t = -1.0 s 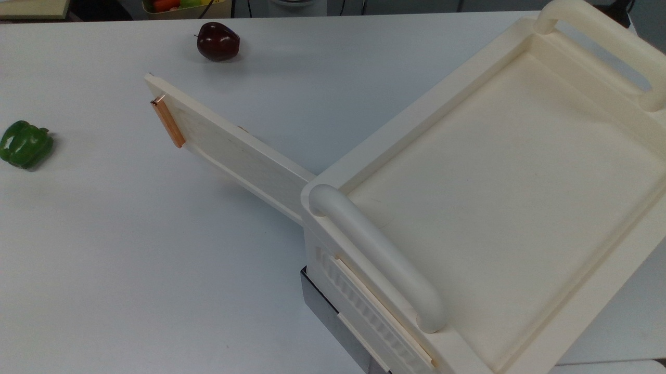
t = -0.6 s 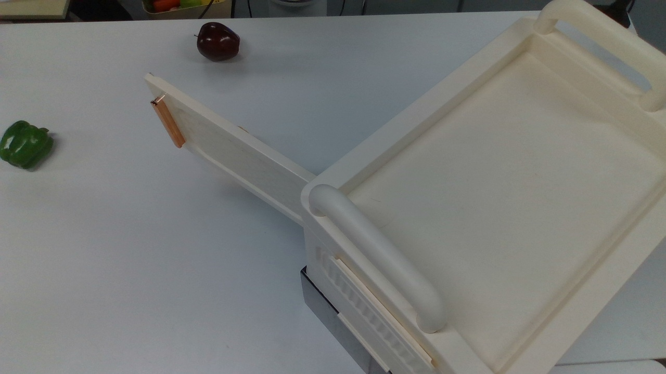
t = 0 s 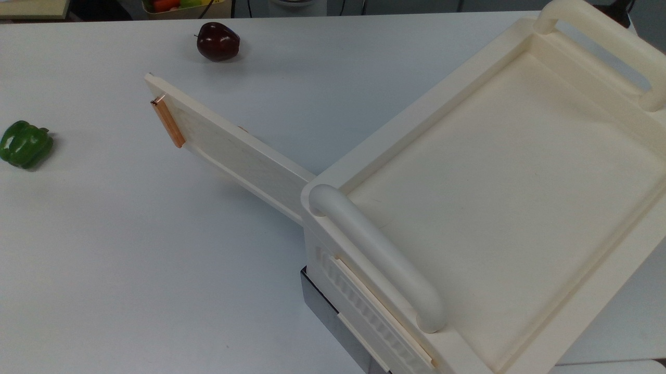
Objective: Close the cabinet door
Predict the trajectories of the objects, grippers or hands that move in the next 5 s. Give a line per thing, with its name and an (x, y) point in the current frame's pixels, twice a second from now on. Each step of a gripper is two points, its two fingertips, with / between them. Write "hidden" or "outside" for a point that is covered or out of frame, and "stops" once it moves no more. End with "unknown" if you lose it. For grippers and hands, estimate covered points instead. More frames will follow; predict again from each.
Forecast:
white cabinet door with copper handle: (234, 154) (234, 154) (234, 154) (234, 154) (240, 158) (283, 138) (349, 134) (391, 139) (400, 143) hidden hidden
white plastic cabinet: (489, 206) (489, 206) (489, 206) (489, 206) (492, 212) (496, 223) stops
black robot gripper: outside (171, 9)/(178, 8) (162, 56)/(169, 55) (117, 108)/(125, 108) (132, 129)/(139, 129) (202, 101)/(208, 100) (283, 84)/(292, 80) (353, 90)/(364, 86) (404, 112)/(415, 107) (436, 119)/(446, 114) (443, 116)/(454, 111)

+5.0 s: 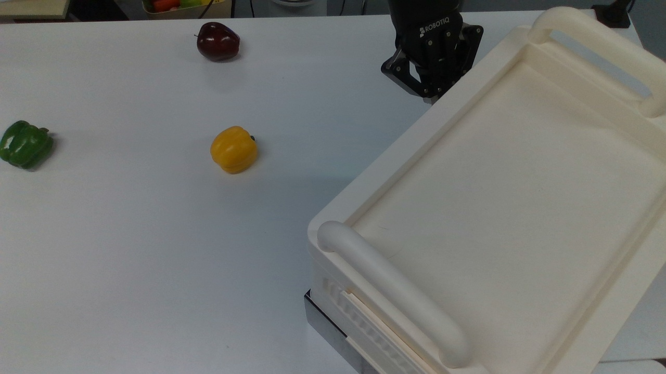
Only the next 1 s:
black robot gripper: (443, 116)/(454, 111) (384, 61)/(395, 57) (255, 23)/(288, 23)

